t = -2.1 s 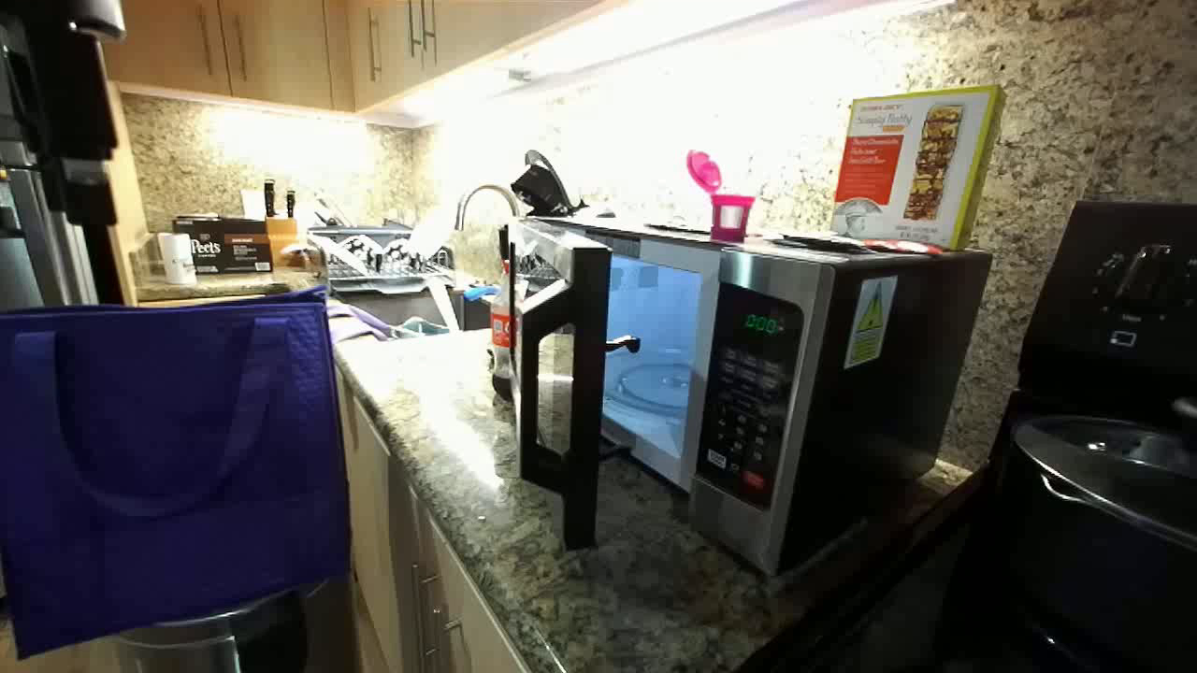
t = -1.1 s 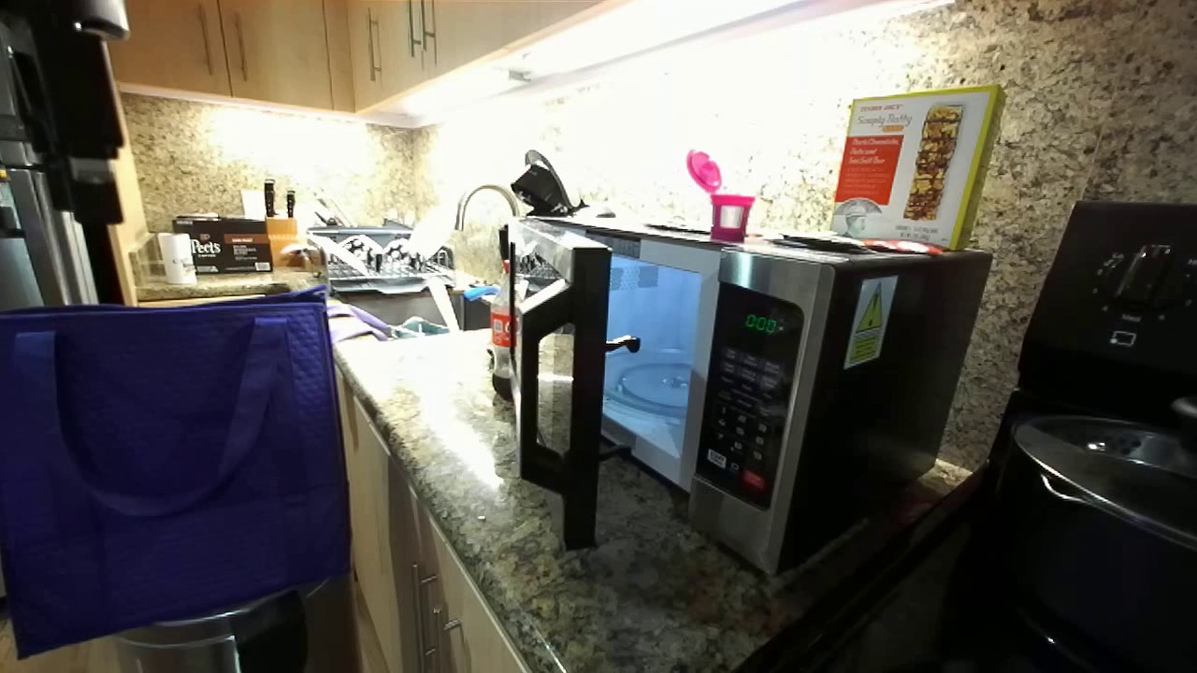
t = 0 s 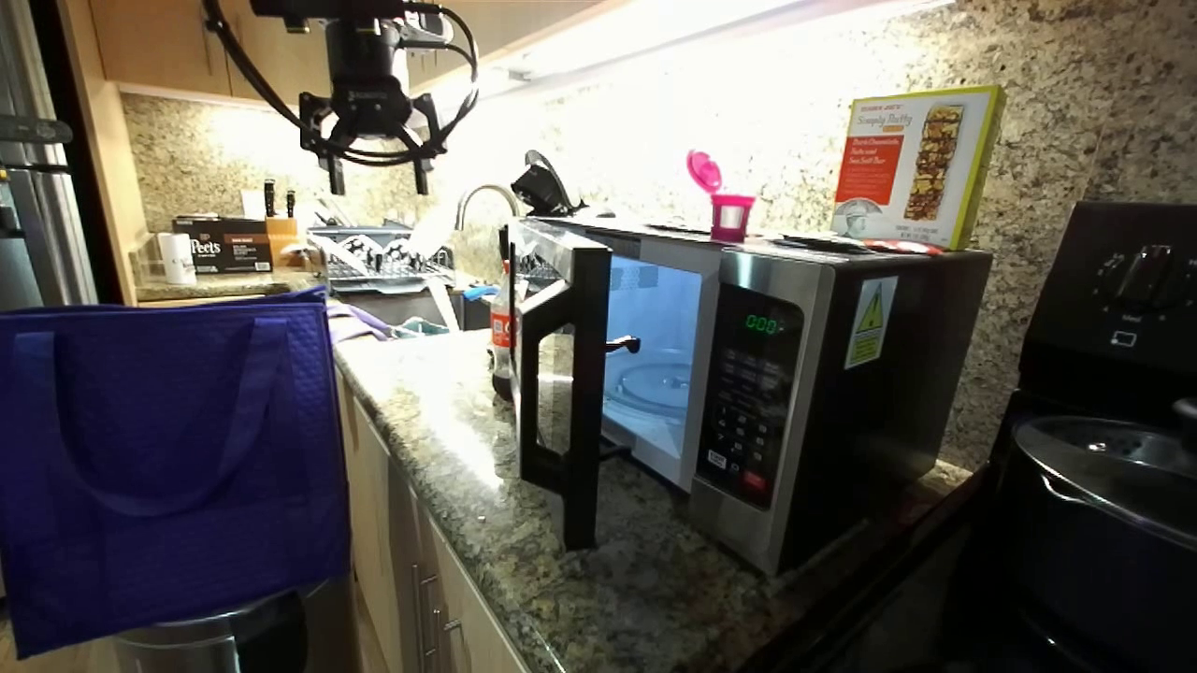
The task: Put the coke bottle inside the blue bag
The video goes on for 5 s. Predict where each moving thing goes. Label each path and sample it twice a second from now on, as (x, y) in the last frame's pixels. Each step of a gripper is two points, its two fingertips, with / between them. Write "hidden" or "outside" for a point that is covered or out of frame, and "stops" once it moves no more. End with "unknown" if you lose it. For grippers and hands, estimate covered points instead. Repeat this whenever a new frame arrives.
gripper: (420, 195)/(343, 196) (438, 192)/(360, 196) (479, 197)/(413, 201) (490, 227)/(440, 230) (512, 242)/(462, 248) (517, 246)/(470, 255) (528, 251)/(482, 262) (527, 251)/(481, 262) (518, 272)/(472, 281) (529, 274)/(488, 284) (522, 282)/(503, 287)

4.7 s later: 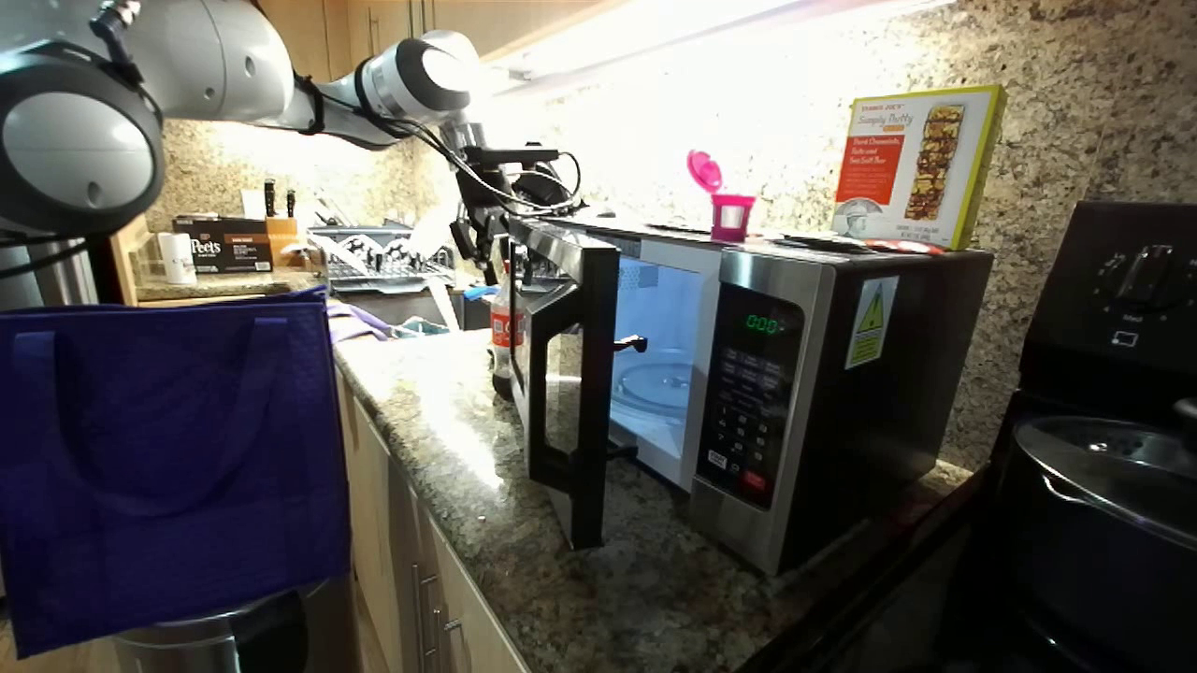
coke bottle: (511, 336) (509, 329) (475, 310) (442, 295) (445, 295) (447, 289) (433, 286) (418, 294) (385, 327) (354, 330) (358, 324)
gripper: (528, 277)/(494, 286) (521, 280)/(503, 285) (492, 253)/(474, 257) (451, 243)/(430, 245) (454, 245)/(434, 247) (454, 239)/(432, 242) (438, 240)/(416, 241) (423, 247)/(401, 247) (396, 275)/(375, 273) (350, 278)/(333, 278) (365, 273)/(350, 273)

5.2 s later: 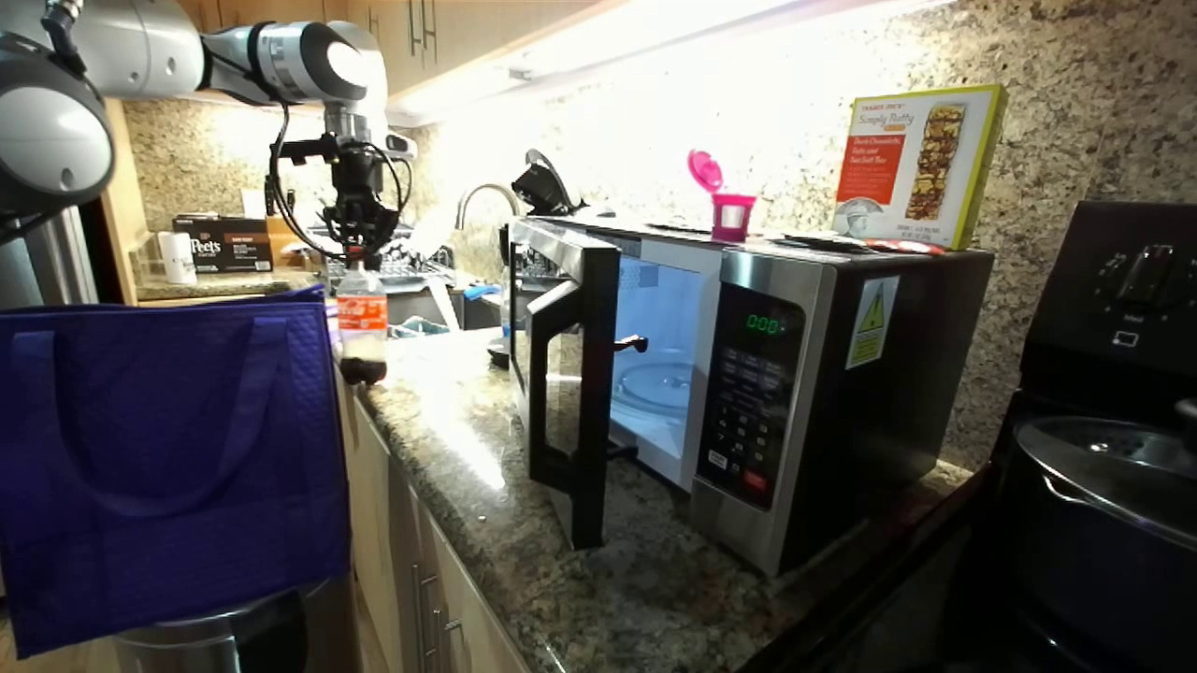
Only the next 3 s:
coke bottle: (363, 322) (373, 319) (384, 318) (394, 318) stops
gripper: (370, 271)/(355, 271) (375, 256)/(360, 256) (391, 270)/(374, 270) (398, 270)/(379, 270) (406, 266)/(371, 267) (358, 226)/(335, 230) (312, 140)/(313, 146)

